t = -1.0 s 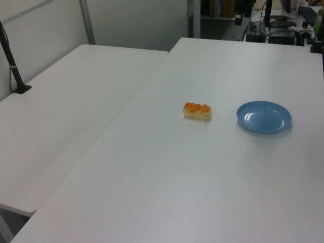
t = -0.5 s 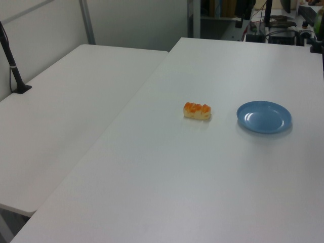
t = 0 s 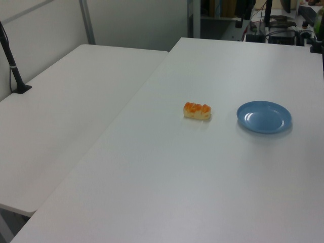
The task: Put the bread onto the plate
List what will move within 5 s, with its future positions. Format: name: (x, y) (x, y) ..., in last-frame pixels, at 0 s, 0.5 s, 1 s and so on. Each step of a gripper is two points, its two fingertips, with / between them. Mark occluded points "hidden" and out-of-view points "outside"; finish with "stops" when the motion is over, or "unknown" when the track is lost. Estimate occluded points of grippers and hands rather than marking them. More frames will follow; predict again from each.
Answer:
orange-topped bread: (197, 111) (197, 111) (197, 111) (197, 111) (197, 111) (197, 111) (197, 111) (197, 111) (197, 111) (198, 111) (208, 99)
gripper: (247, 20)/(239, 28) (247, 20)/(239, 28) (246, 23)/(238, 31) (246, 26)/(238, 34) (245, 27)/(239, 36) (241, 42)/(235, 50) (219, 71)/(211, 79) (208, 89)/(200, 98) (205, 101)/(196, 111) (203, 108)/(199, 115) (213, 98)/(212, 99)

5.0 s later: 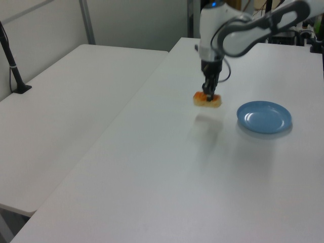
orange-topped bread: (207, 100) (244, 86) (261, 105) (261, 113) stops
gripper: (212, 99)/(211, 101) (248, 85)/(248, 86) (266, 105)/(266, 107) (265, 112)/(264, 114) (266, 104)/(264, 116) (263, 66)/(257, 78) (251, 27)/(243, 36) (246, 25)/(241, 34) (245, 22)/(239, 30) (246, 18)/(238, 25) (245, 19)/(237, 26)

